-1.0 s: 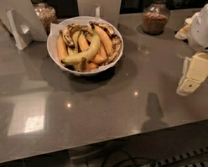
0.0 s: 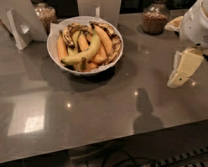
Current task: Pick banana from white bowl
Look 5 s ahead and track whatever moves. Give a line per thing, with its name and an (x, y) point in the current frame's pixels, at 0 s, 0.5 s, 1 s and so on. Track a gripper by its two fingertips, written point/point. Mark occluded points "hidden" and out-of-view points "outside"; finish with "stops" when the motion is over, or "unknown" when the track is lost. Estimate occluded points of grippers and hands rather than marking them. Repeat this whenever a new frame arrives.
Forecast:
robot gripper: (165, 28)/(168, 86) (144, 17)/(156, 75) (138, 13)/(155, 71) (134, 11)/(152, 70) (118, 7)/(141, 66) (96, 2)/(126, 62) (87, 1)/(121, 60) (83, 3)/(118, 58) (74, 11)/(107, 53) (79, 27)/(97, 51) (78, 35)/(91, 56)

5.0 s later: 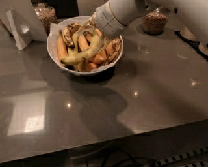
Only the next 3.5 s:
yellow-green banana: (88, 52) (88, 52) (88, 52) (88, 52) (86, 52) (86, 49) (91, 45) (97, 41)
robot gripper: (78, 35)/(91, 56) (77, 38)/(93, 57) (76, 43)/(93, 59) (76, 46)/(92, 61) (77, 47)/(90, 59) (80, 46)/(91, 56) (86, 41)/(96, 53) (93, 37)/(102, 49)

